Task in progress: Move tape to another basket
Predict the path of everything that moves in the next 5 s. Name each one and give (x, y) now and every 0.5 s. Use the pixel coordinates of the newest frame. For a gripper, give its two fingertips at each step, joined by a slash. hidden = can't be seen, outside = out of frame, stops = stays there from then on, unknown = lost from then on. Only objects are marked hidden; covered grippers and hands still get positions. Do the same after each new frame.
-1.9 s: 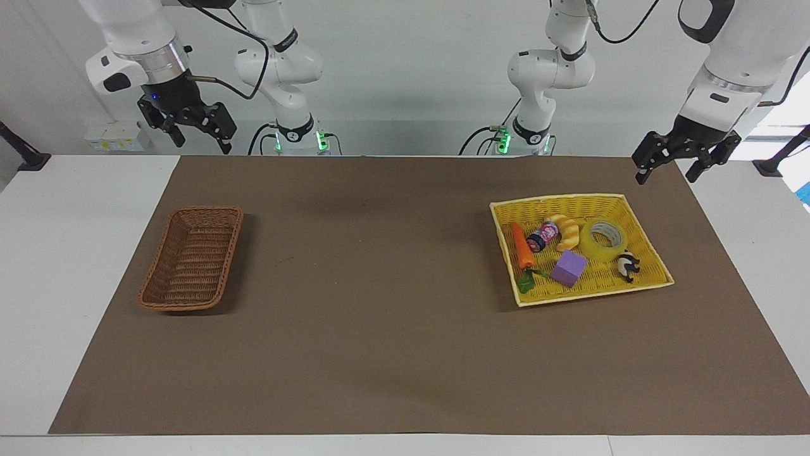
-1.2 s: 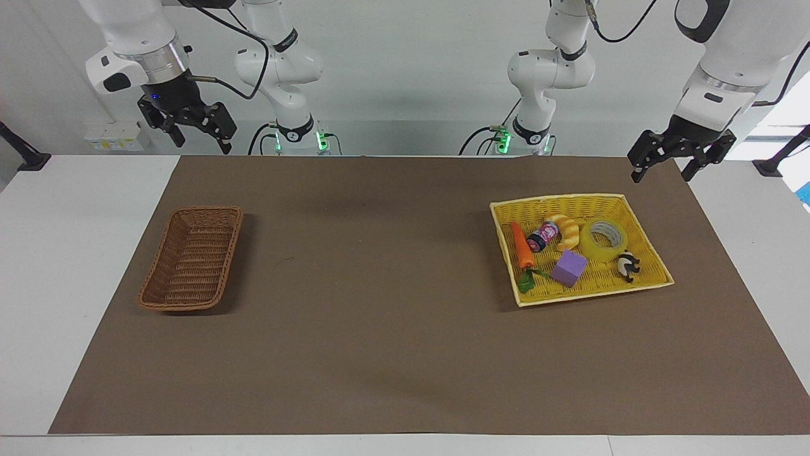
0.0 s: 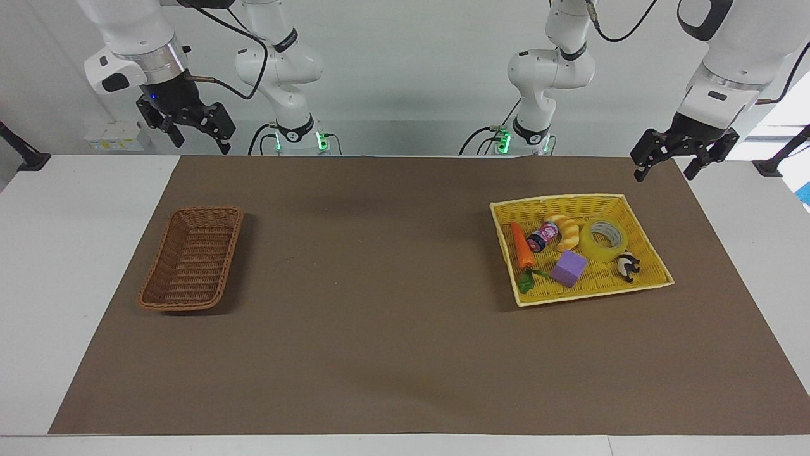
yellow tape roll: (604, 239) (604, 239) (604, 239) (604, 239) (604, 239) (601, 237) (617, 228) (602, 226) (535, 219) (469, 214) (450, 210)
robot's left gripper: (640, 179)/(687, 176) (645, 177)/(690, 174) (632, 196)/(670, 191) (619, 216)/(651, 210) (599, 232)/(626, 226) (607, 236)/(614, 233) (625, 229)/(632, 226) (615, 227)/(624, 225) (540, 227)/(548, 226) (480, 220)/(488, 220) (457, 214)/(465, 215)
robot's right gripper: (182, 144)/(226, 151) (184, 142)/(227, 149) (190, 143)/(235, 145) (201, 148)/(245, 148) (265, 177)/(307, 175) (329, 203)/(366, 197) (381, 207)/(418, 198) (413, 208)/(448, 198) (413, 210)/(449, 200) (406, 204)/(442, 196) (405, 204)/(441, 195)

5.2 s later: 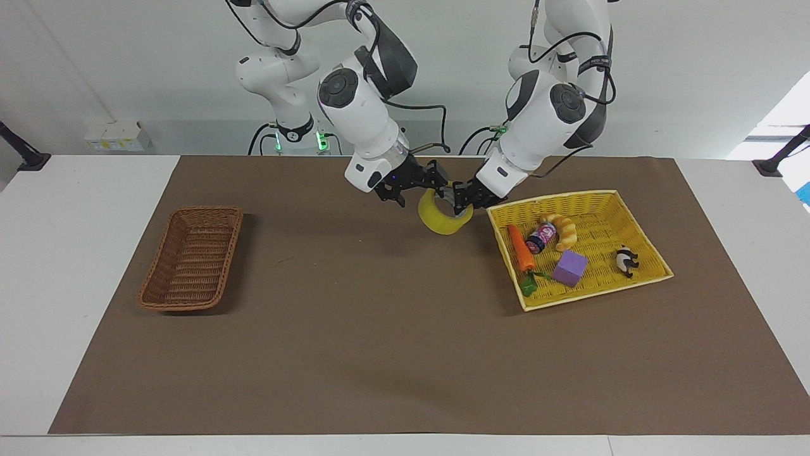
yellow tape roll: (445, 209) (434, 205) (433, 204) (425, 203) (388, 214) (266, 228) (196, 236) (191, 244) (196, 251) (192, 262) (189, 267)
robot's left gripper: (451, 211)/(458, 211) (442, 206)/(449, 207) (442, 202)/(456, 204) (461, 194)/(488, 195) (487, 205)/(520, 205) (563, 219)/(599, 217) (615, 205)/(658, 209) (622, 183)/(667, 187) (629, 160)/(675, 163) stops
robot's right gripper: (404, 204)/(439, 196) (413, 203)/(429, 199) (417, 203)/(417, 203) (411, 207)/(411, 207) (350, 227)/(351, 227) (246, 233)/(246, 233) (179, 248)/(180, 248) (183, 253)/(183, 253) (183, 261)/(191, 257) (160, 276)/(195, 257) (153, 271)/(197, 254)

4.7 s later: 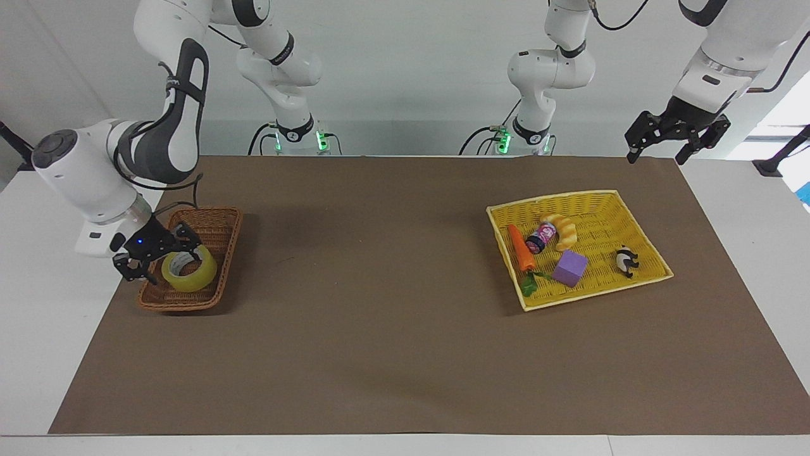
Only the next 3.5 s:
robot's right gripper: (157, 281)/(196, 260) (163, 254)/(208, 242) (197, 209)/(241, 209) (176, 166)/(221, 168) (180, 138)/(223, 142) (179, 150)/(223, 153) (183, 142)/(228, 144) (182, 145)/(228, 147)

